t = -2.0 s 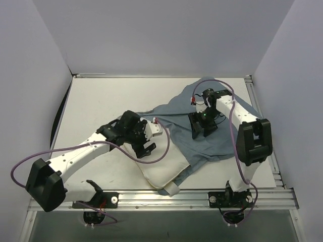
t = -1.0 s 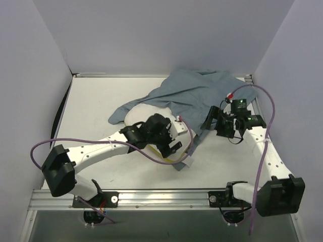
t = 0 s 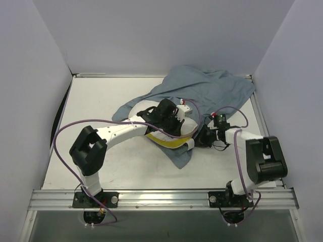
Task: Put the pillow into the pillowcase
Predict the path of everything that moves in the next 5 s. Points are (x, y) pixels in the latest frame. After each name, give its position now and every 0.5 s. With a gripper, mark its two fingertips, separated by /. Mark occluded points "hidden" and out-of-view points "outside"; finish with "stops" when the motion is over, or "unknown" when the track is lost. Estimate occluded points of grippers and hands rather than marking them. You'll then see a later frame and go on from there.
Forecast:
white pillow with yellow edge: (164, 122) (168, 117) (163, 126) (163, 126) (164, 126) (169, 126) (177, 128) (176, 117) (184, 103) (181, 108) (179, 117)
blue pillowcase with plaid side: (188, 106) (188, 114) (185, 117) (185, 117) (185, 117) (187, 117) (191, 116) (183, 110) (176, 108) (174, 112) (173, 120)
robot's left gripper: (180, 134)/(180, 134) (190, 117)/(190, 117) (173, 128)/(181, 139) (111, 120)/(124, 117) (109, 141)/(122, 134) (125, 130)/(138, 125) (133, 130)/(133, 130) (121, 135)/(121, 135) (115, 133)/(115, 133) (117, 139)/(119, 138) (125, 123)/(134, 127)
robot's right gripper: (191, 146)/(191, 146) (191, 154)/(191, 154) (190, 149)/(198, 147) (154, 126)/(166, 114) (149, 136)/(152, 130) (158, 124)/(158, 123) (167, 128)/(167, 127) (170, 115)/(171, 115) (187, 99)/(187, 98) (165, 124)/(169, 115) (185, 116)/(194, 110)

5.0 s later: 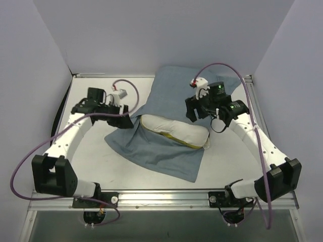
white pillow with yellow edge: (179, 117) (179, 117) (179, 117) (179, 121) (179, 133) (179, 135) (179, 136) (180, 137) (180, 138) (180, 137) (185, 134)
blue pillowcase with plaid side: (173, 120) (173, 120) (173, 120) (176, 122) (185, 127) (188, 129) (188, 130) (190, 135) (191, 137) (192, 137) (196, 134)
robot's left gripper: (125, 123)/(134, 127) (175, 125)/(179, 138) (159, 127)/(167, 133) (144, 135)/(152, 134) (144, 128)/(152, 126) (141, 134)/(149, 132) (154, 134)/(156, 133) (151, 134)/(154, 132) (139, 128)/(146, 126) (144, 133)/(144, 133) (146, 112)/(146, 112)
robot's right gripper: (186, 116)/(195, 110) (201, 136)/(207, 135) (195, 126)/(202, 120) (182, 138)/(182, 138) (172, 132)/(178, 128) (172, 137)/(175, 133) (163, 136)/(163, 136) (162, 145)/(162, 144) (158, 134)/(167, 129) (158, 137)/(164, 134) (167, 137)/(168, 137)

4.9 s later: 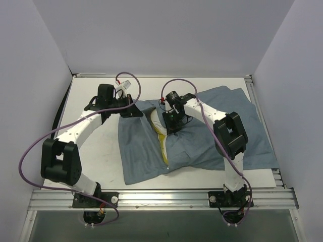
white pillow with yellow edge: (184, 135) (190, 129) (192, 126) (193, 125) (193, 123) (192, 123) (190, 124) hidden hidden hidden hidden
blue pillowcase with plaid side: (196, 135) (197, 130) (200, 125) (201, 123) (203, 123) (204, 122) (201, 123) stops
robot's left gripper: (143, 114)/(143, 114) (152, 126)/(153, 126) (146, 128)/(154, 130) (151, 133)/(157, 134) (156, 137)/(156, 137) (159, 128)/(162, 129) (149, 126)/(152, 126) (172, 135)/(176, 135) (151, 116)/(157, 117) (149, 122)/(156, 122) (156, 122)/(160, 123)
robot's right gripper: (168, 137)/(169, 136) (166, 124)/(167, 124) (170, 124)/(181, 123) (170, 141)/(178, 138) (174, 126)/(174, 126) (168, 134)/(168, 134) (173, 136)/(173, 136) (179, 136)/(179, 136) (176, 149)/(184, 145) (167, 141)/(177, 136) (184, 132)/(186, 131)

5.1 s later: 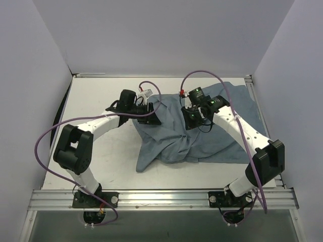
blue pillowcase with plaid side: (201, 125) (201, 125) (201, 125) (203, 125) (203, 125) (201, 125) (197, 124) (191, 123) (189, 121) (188, 110) (185, 97)
robot's left gripper: (157, 123)/(161, 123) (163, 121)/(167, 121) (162, 122)/(167, 122) (162, 127)/(165, 127) (175, 121)/(177, 121) (138, 108)/(145, 106) (109, 128)/(120, 132) (123, 146)/(129, 157) (120, 145)/(123, 152) (116, 122)/(116, 122) (90, 71)/(90, 71)
robot's right gripper: (185, 129)/(186, 129) (180, 130)/(184, 128) (179, 137)/(179, 137) (186, 128)/(186, 128) (186, 126)/(186, 126) (172, 127)/(172, 127) (148, 114)/(152, 113) (223, 146)/(239, 139) (240, 171)/(249, 167) (254, 127)/(254, 127) (294, 78)/(294, 78)

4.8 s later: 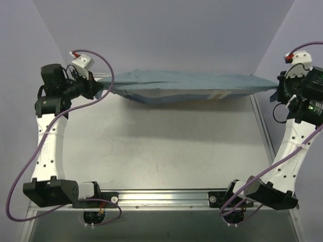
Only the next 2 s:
blue pillowcase with plaid side: (184, 87) (188, 117) (168, 126) stops
robot's left gripper: (102, 85)/(102, 85) (83, 54)/(83, 54) (94, 80)/(106, 81) (87, 114)/(100, 117) (99, 143)/(111, 150)
robot's right gripper: (280, 87)/(280, 87) (289, 64)/(289, 64) (233, 87)/(248, 83) (226, 112)/(242, 105) (216, 148)/(231, 144)

